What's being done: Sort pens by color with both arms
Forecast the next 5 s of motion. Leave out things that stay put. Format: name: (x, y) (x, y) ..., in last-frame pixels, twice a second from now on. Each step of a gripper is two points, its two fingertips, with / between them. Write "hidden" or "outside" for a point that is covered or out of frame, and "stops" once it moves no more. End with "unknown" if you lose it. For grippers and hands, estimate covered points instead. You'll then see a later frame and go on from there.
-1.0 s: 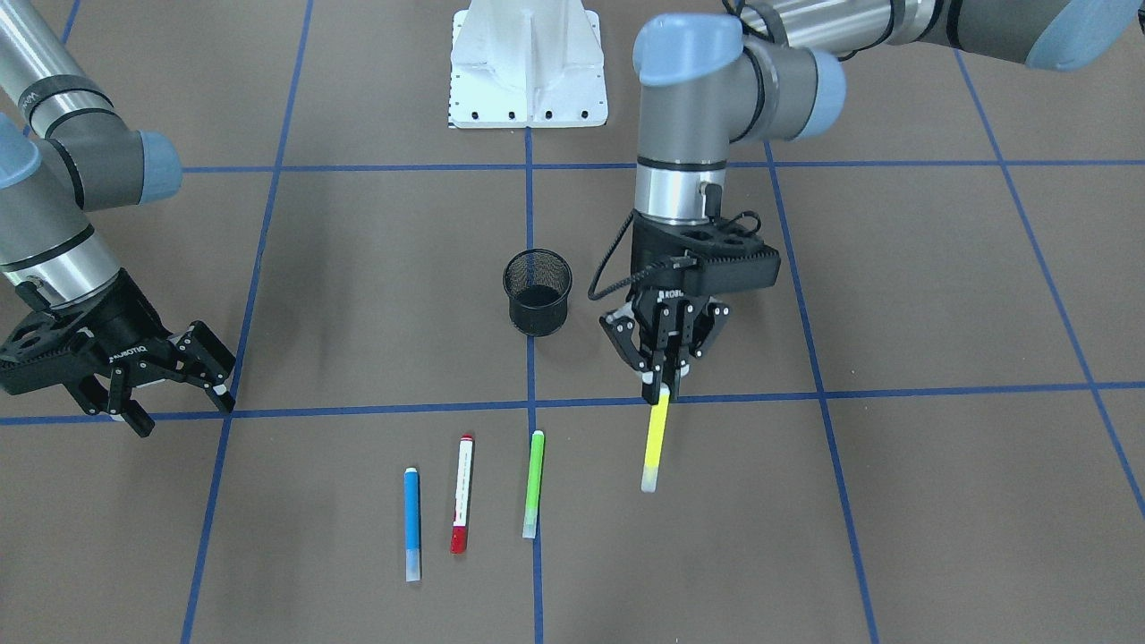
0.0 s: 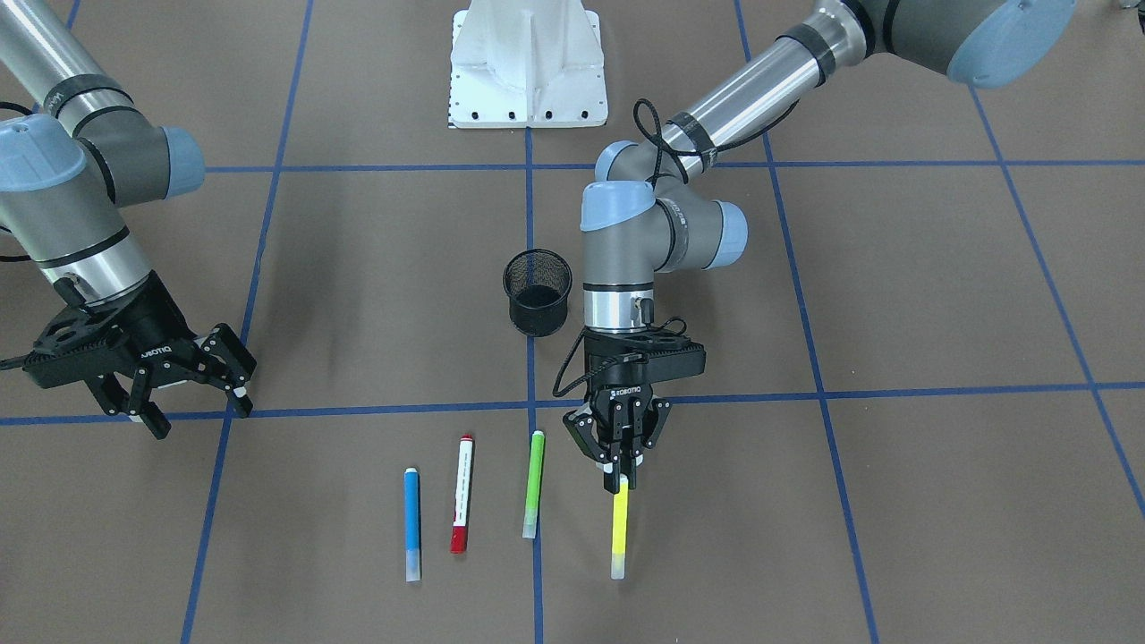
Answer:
robot's left gripper: (625, 487)/(610, 491) (633, 447)/(570, 452) (777, 394)/(697, 397) (1021, 353)/(931, 347) outside/(1077, 262) outside/(1131, 233) outside/(1139, 233) outside stops
robot's right gripper: (246, 415)/(169, 435) (244, 416)/(167, 435) (157, 442)/(73, 455) outside outside outside outside outside outside stops

